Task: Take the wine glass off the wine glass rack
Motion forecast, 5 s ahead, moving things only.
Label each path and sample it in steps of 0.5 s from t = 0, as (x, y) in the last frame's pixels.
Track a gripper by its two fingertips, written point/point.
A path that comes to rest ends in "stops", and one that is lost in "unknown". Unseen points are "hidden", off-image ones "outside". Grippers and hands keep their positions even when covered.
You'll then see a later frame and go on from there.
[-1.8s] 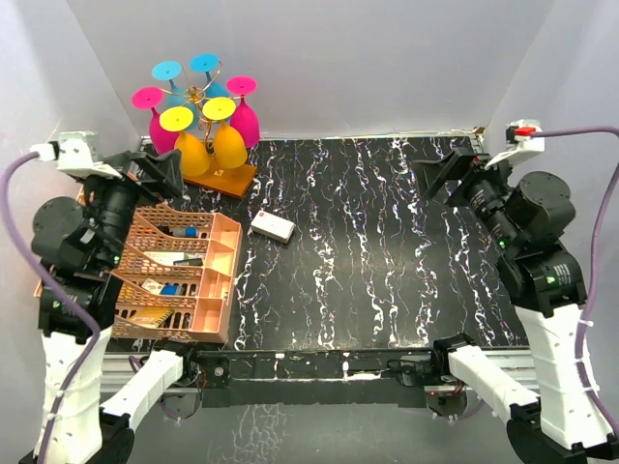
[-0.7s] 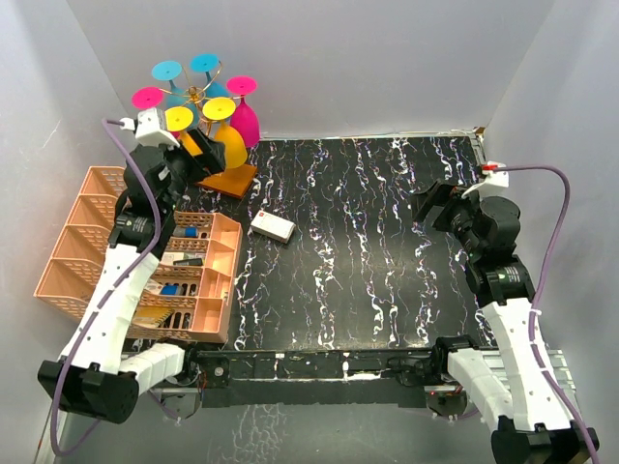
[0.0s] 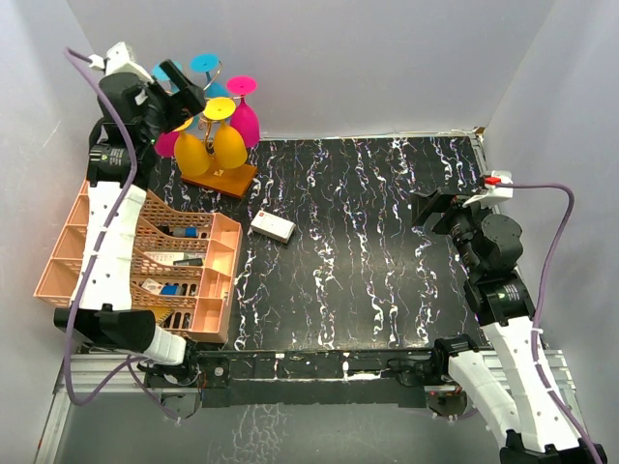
yellow wine glass: (189, 148) (189, 148) (189, 148) (188, 148) (187, 148) (186, 149) (183, 151) (179, 153) (175, 151) (174, 145) (186, 140)
robot's left gripper: (168, 110)/(201, 89) (164, 151)/(175, 119) (171, 144)/(172, 120) (173, 139)/(174, 122) (171, 132)/(171, 123) (170, 131)/(170, 124) (170, 127)/(170, 124) (169, 122)/(169, 120) (165, 118)/(165, 117) (156, 113)/(156, 111) (176, 109)/(176, 107)

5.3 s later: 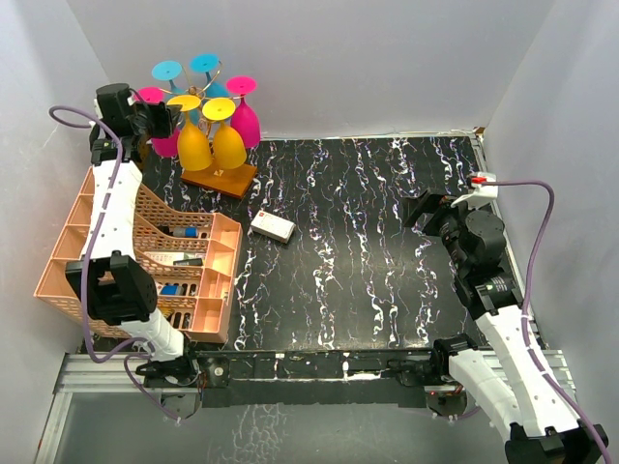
yellow wine glass: (192, 139) (191, 135) (192, 133) (253, 140) (317, 156) (335, 172) (346, 176) (366, 178) (425, 170) (448, 194) (456, 215)
robot's left gripper: (178, 108)/(178, 106) (174, 103)/(173, 102) (171, 109)/(170, 107) (212, 84)/(212, 84) (275, 151)/(274, 151) (292, 167)/(290, 167) (293, 164)/(292, 164) (305, 162)/(286, 161) (314, 168)/(295, 170) (298, 167)/(303, 166) (288, 172)/(301, 171)
robot's right gripper: (405, 197)/(439, 201) (401, 198)/(434, 202) (382, 203)/(414, 205) (359, 207)/(383, 207) (341, 185)/(349, 174) (353, 194)/(346, 174) (369, 195)/(363, 186) (378, 197)/(377, 195) (444, 149)/(445, 149) (438, 188)/(439, 190) (449, 207)/(450, 209)

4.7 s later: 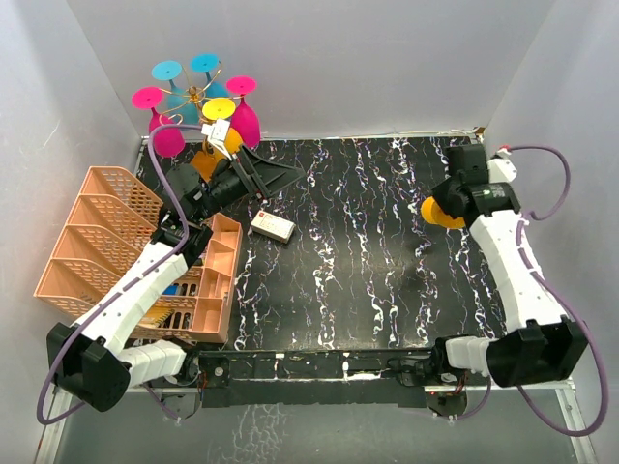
yellow wine glass: (448, 211) (461, 218) (459, 217) stops
robot's left gripper: (295, 172)/(304, 170) (286, 170)/(299, 171) (289, 172)/(303, 171) (289, 170)/(303, 170) (278, 164)/(298, 164) (230, 135)/(263, 124) (198, 115)/(228, 96) (199, 96)/(222, 83) (203, 97)/(221, 87) (199, 105)/(217, 95) (207, 108)/(221, 100)
robot's right gripper: (440, 197)/(441, 199) (454, 205)/(455, 206) (456, 206)/(460, 212) (445, 188)/(467, 213) (431, 168)/(461, 192) (398, 178)/(429, 181) (392, 189)/(423, 187) (383, 194)/(414, 190) stops

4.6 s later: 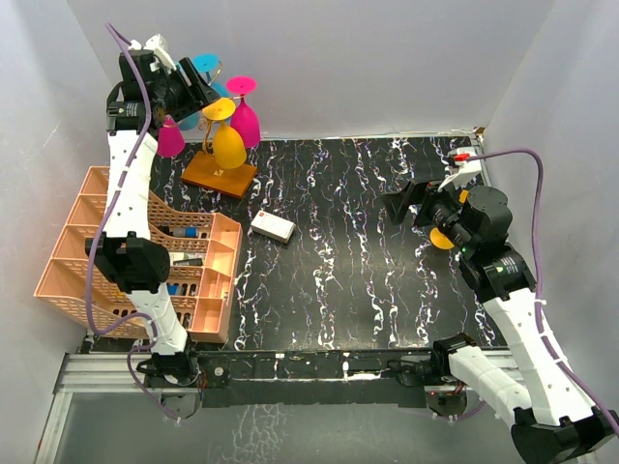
yellow wine glass: (226, 139) (227, 140) (228, 140) (225, 141) (221, 144) (213, 144) (209, 142) (206, 140) (203, 140) (207, 135) (211, 131)
robot's left gripper: (201, 106)/(218, 96) (207, 108)/(222, 100) (209, 108)/(222, 101) (213, 108)/(221, 104) (216, 106)/(220, 104) (215, 104)/(218, 103) (217, 103)/(218, 102) (215, 101)/(216, 100) (201, 99)/(201, 97) (198, 94)/(199, 93) (199, 91)/(199, 89)

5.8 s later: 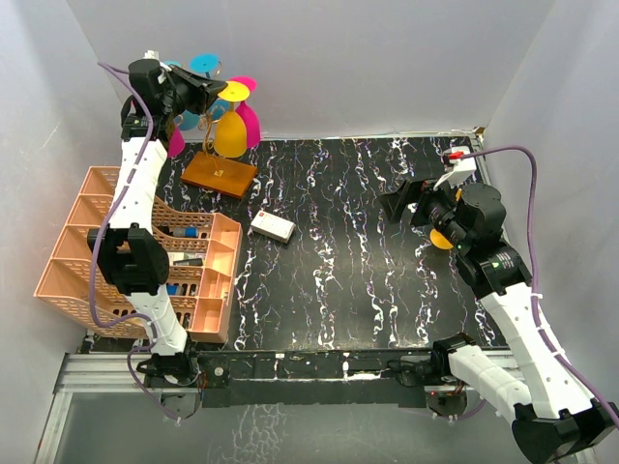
yellow wine glass: (230, 127) (268, 140) (307, 155) (326, 176) (348, 172) (371, 164) (393, 175) (420, 238) (448, 260) (463, 254) (462, 252)
robot's left gripper: (225, 85)/(225, 84) (256, 100)/(256, 99) (285, 117)/(284, 116) (293, 141)/(292, 140) (300, 142)/(299, 142) (318, 155)/(298, 148) (291, 163)/(282, 151) (284, 172)/(286, 159) (282, 169)/(289, 157) (281, 171)/(294, 162) (287, 176)/(302, 168)
robot's right gripper: (379, 195)/(412, 190) (368, 192)/(396, 189) (358, 193)/(368, 198) (362, 188)/(359, 187) (370, 195)/(369, 194) (371, 202)/(370, 201) (413, 175)/(414, 175) (407, 244)/(408, 245) (437, 252)/(439, 253) (450, 243)/(452, 244) (450, 240)/(451, 241)

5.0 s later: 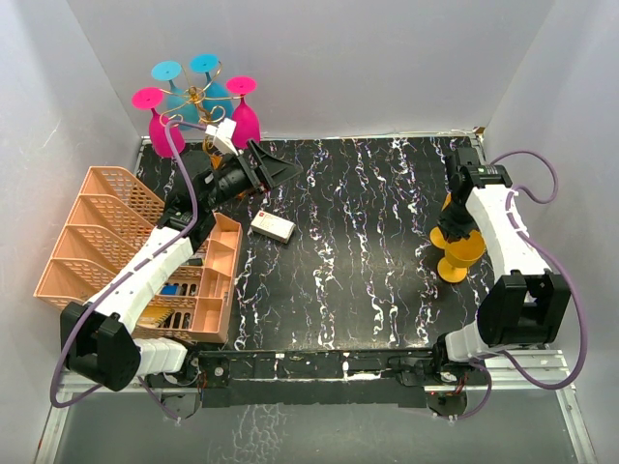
robot's left gripper: (287, 176)/(302, 168) (291, 176)/(306, 169) (289, 175)/(306, 168) (277, 169)/(300, 165) (244, 123)/(276, 117) (197, 100)/(226, 84) (127, 98)/(143, 72) (130, 114)/(142, 92) (134, 110)/(142, 97) (135, 100)/(137, 96) (135, 96)/(136, 93)
robot's right gripper: (450, 240)/(451, 241) (450, 239)/(454, 242) (448, 224)/(474, 243) (410, 202)/(446, 211) (388, 228)/(421, 222) (394, 235)/(429, 227) (398, 234)/(434, 226) (401, 235)/(437, 228) stops

